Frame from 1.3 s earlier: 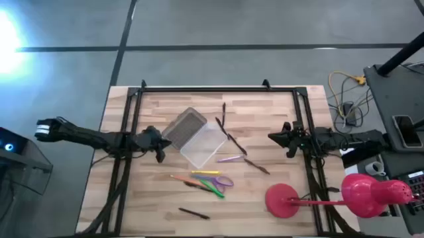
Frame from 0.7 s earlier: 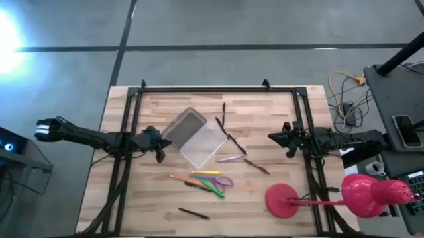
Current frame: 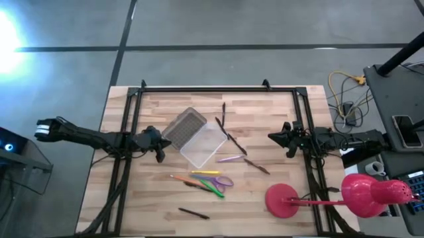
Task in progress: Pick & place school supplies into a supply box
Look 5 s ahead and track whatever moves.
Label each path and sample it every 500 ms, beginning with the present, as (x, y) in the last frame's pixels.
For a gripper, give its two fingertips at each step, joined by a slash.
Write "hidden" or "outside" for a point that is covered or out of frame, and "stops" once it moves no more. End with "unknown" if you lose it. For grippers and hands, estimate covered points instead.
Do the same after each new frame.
purple scissors: (215, 180) (215, 180) (215, 180) (215, 180) (215, 180) (215, 180) (215, 180) (215, 180) (214, 165) (214, 141) (210, 140)
robot's left gripper: (171, 143)/(171, 143) (171, 143)/(171, 143) (174, 141)/(174, 141) (175, 145)/(175, 145) (175, 145)/(175, 145) (175, 145)/(175, 145) (174, 148)/(174, 148) (174, 148)/(174, 148) (174, 148)/(174, 148) (178, 144)/(178, 144) (179, 134)/(179, 134)
robot's right gripper: (268, 135)/(268, 135) (262, 137)/(262, 137) (261, 151)/(261, 151) (237, 153)/(237, 153) (230, 183)/(230, 182) (222, 187)/(223, 180) (222, 187)/(224, 182) (224, 183)/(224, 182) (230, 167)/(231, 165) (228, 133)/(228, 132) (221, 137)/(220, 136)

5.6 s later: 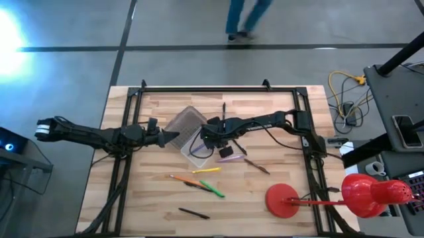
robot's right gripper: (216, 140)/(215, 136) (232, 141)/(232, 132) (236, 144)/(240, 138) (238, 145)/(241, 141) (242, 144)/(242, 144) (243, 133)/(243, 133) (220, 130)/(220, 130) (211, 138)/(211, 138) (204, 136)/(203, 136) (205, 138)/(204, 136) (208, 131)/(207, 124)

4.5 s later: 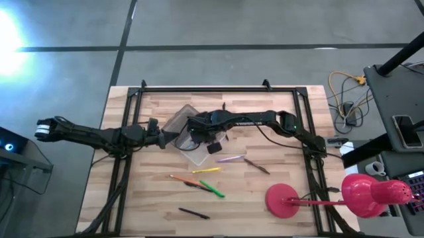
robot's left gripper: (179, 134)/(179, 134) (179, 134)/(179, 134) (179, 134)/(179, 134) (179, 135)/(179, 135) (179, 135)/(179, 135) (179, 135)/(179, 135) (179, 135)/(179, 135) (179, 135)/(179, 135) (179, 135)/(179, 135) (180, 137)/(180, 137) (183, 142)/(183, 144)
robot's right gripper: (205, 138)/(204, 136) (208, 131)/(207, 124) (227, 132)/(226, 126) (238, 149)/(237, 143) (256, 167)/(256, 161) (255, 166)/(257, 161) (253, 159)/(253, 159) (219, 134)/(218, 133) (203, 141)/(202, 140) (204, 143)/(202, 136) (217, 143)/(217, 134)

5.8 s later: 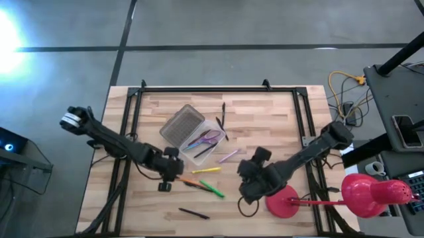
green pen: (212, 188) (212, 188) (214, 187) (219, 184) stops
orange pen: (187, 180) (187, 180) (187, 179) (184, 175) (199, 142) (202, 145) (205, 148) stops
robot's left gripper: (180, 173)/(179, 177) (180, 176)/(179, 180) (178, 179)/(178, 179) (180, 176)/(180, 176) (194, 145)/(194, 145) (196, 140)/(196, 140) (186, 141)/(186, 141) (184, 135)/(185, 137) (185, 126)/(187, 129) (192, 136)/(192, 139) (190, 132)/(190, 134)
robot's right gripper: (244, 169)/(248, 161) (241, 166)/(246, 158) (242, 165)/(246, 157) (240, 163)/(246, 157) (239, 161)/(246, 155) (240, 162)/(247, 157) (234, 141)/(241, 138) (225, 116)/(233, 115) (223, 115)/(230, 112) (235, 124)/(242, 119) (227, 119)/(234, 116)

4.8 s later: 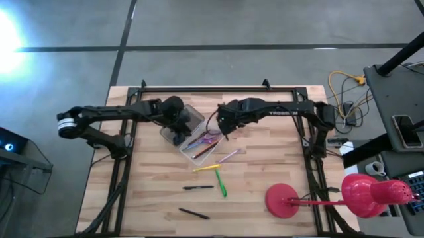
black pen: (224, 115) (224, 115) (224, 115) (224, 115) (223, 112) hidden hidden (201, 147) stops
robot's left gripper: (190, 132)/(191, 135) (188, 130)/(189, 133) (184, 126)/(185, 129) (179, 131)/(179, 133) (177, 130)/(177, 132) (176, 130)/(177, 132) (176, 129)/(177, 132) (176, 129)/(177, 132) (175, 138)/(176, 140) (176, 161)/(176, 164) (182, 186)/(181, 190)
robot's right gripper: (233, 123)/(240, 120) (226, 116)/(232, 114) (221, 119)/(226, 117) (224, 118)/(227, 117) (224, 115)/(224, 115) (213, 127)/(213, 127) (210, 138)/(210, 137) (206, 138)/(204, 133) (219, 142)/(221, 137) (233, 156)/(235, 150) (244, 167)/(247, 162)

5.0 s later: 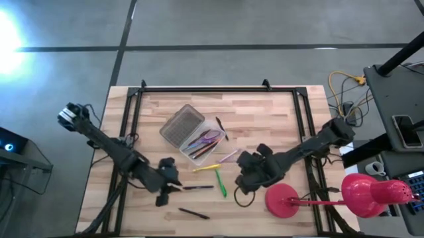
black pen: (194, 214) (194, 214) (194, 214) (194, 214) (195, 207) (199, 182) (200, 137) stops
robot's left gripper: (182, 186)/(181, 190) (188, 208)/(187, 212) (189, 212)/(188, 217) (191, 207)/(189, 214) (190, 211)/(190, 211) (197, 183)/(197, 183) (198, 142)/(198, 142) (199, 138)/(202, 140) (200, 176)/(200, 181) (196, 186)/(197, 192) (194, 188)/(194, 194)
robot's right gripper: (244, 167)/(247, 162) (249, 178)/(253, 173) (252, 179)/(255, 174) (253, 179)/(256, 174) (253, 179)/(256, 174) (260, 168)/(263, 165) (262, 164)/(265, 162) (260, 162)/(263, 160) (244, 168)/(245, 165) (241, 168)/(241, 161) (232, 157)/(231, 152)

